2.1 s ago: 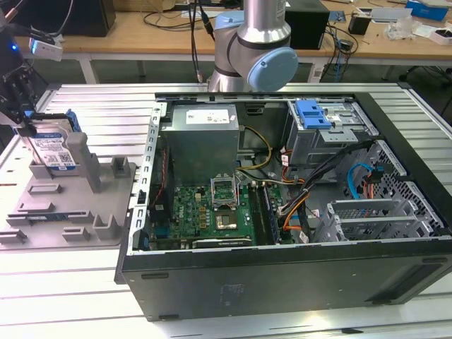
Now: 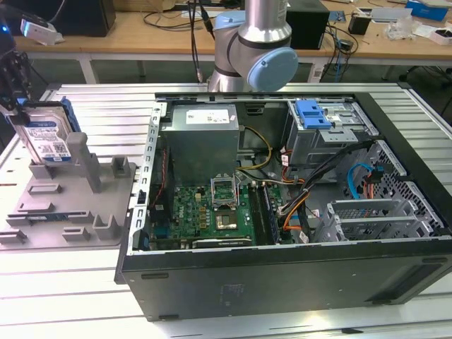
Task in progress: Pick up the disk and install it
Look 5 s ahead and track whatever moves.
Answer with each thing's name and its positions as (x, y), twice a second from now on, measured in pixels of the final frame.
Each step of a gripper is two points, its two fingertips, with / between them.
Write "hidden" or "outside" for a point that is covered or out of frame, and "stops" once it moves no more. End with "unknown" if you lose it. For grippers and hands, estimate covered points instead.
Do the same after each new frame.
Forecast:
hard disk in blue caddy: (47, 135) (44, 127) (40, 120) (36, 112) (32, 105) (28, 95) (22, 84) (14, 68) (9, 56) (6, 49) (6, 49)
gripper: (31, 116)/(25, 124) (27, 108)/(20, 116) (23, 102)/(16, 110) (19, 94)/(11, 102) (13, 84)/(6, 92) (7, 73)/outside (0, 61)/outside outside outside stops

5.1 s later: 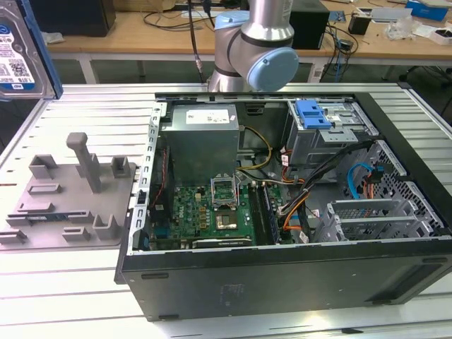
hard disk in blue caddy: (6, 49) (19, 51) (32, 54) (44, 56) (56, 59) (67, 62) (79, 65) (91, 67) (103, 70) (116, 73) (131, 77)
gripper: outside outside (10, 27)/(0, 34) (22, 29)/(13, 36) (34, 31)/(26, 38) (46, 34)/(38, 41) (60, 36)/(53, 44) (71, 38)/(64, 46) (81, 41)/(75, 49) (95, 44)/(89, 53) (112, 49)/(107, 57)

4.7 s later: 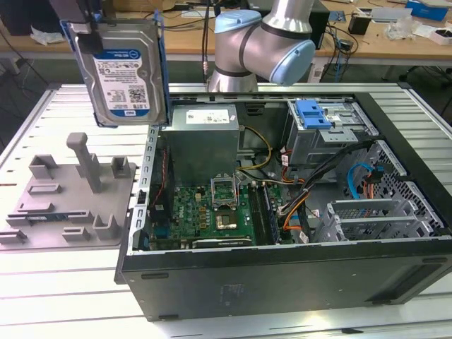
hard disk in blue caddy: (121, 74) (138, 79) (155, 83) (173, 87) (197, 93) (220, 98) (244, 104) (260, 108) (276, 111) (292, 115) (298, 117)
gripper: (102, 46)/(96, 55) (117, 50)/(113, 59) (135, 54)/(132, 64) (153, 59)/(150, 68) (173, 63)/(172, 74) (197, 69)/(197, 80) (221, 74)/(222, 86) (241, 79)/(244, 91) (269, 85)/(273, 98) stops

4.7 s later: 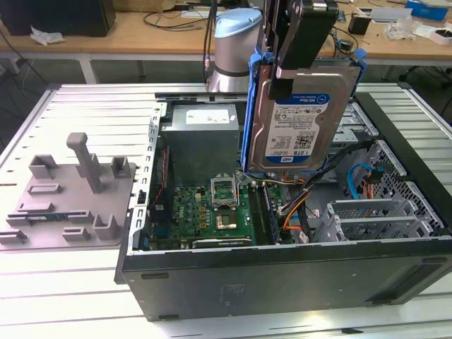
hard disk in blue caddy: (298, 117) (298, 117) (298, 117) (300, 118) (304, 120) (307, 122) (311, 124) (320, 127) (337, 132) (354, 136) (369, 139)
gripper: (271, 86)/(276, 98) (271, 86)/(276, 98) (271, 86)/(276, 98) (271, 86)/(276, 98) (272, 89)/(277, 102) (274, 92)/(279, 106) (279, 94)/(284, 108) (288, 95)/(294, 110) (305, 100)/(312, 115) (323, 104)/(332, 120) (347, 107)/(357, 122)

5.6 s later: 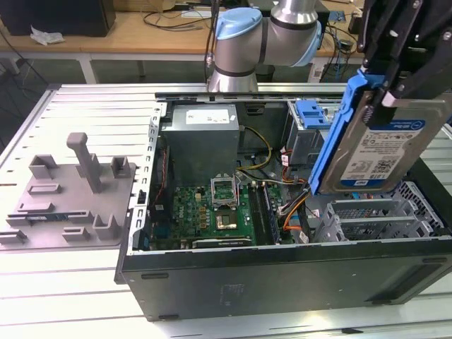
hard disk in blue caddy: (381, 141) (394, 142) (403, 143) (408, 144) (412, 144) (417, 145) stops
gripper: (361, 108)/(372, 124) (374, 109)/(386, 125) (385, 110)/(397, 126) (392, 111)/(404, 127) (393, 112)/(406, 128) (396, 112)/(409, 128) stops

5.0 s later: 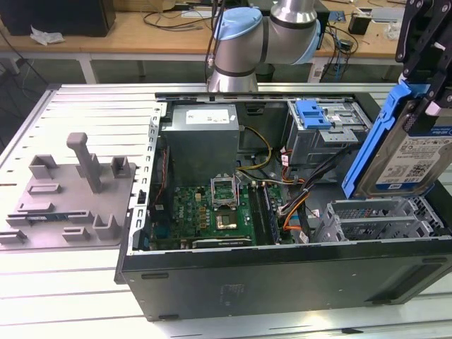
hard disk in blue caddy: (420, 147) (418, 147) (417, 148) (417, 149) (417, 149) (416, 150) (416, 151) (414, 154) (412, 155) (411, 157) (410, 159)
gripper: (397, 115)/(410, 130) (395, 115)/(408, 131) (395, 116)/(408, 132) (395, 117)/(408, 133) (395, 117)/(408, 133) (394, 117)/(407, 133) (393, 119)/(406, 135) (391, 123)/(404, 139) (389, 126)/(402, 142) (388, 127)/(400, 143) (387, 129)/(399, 145)

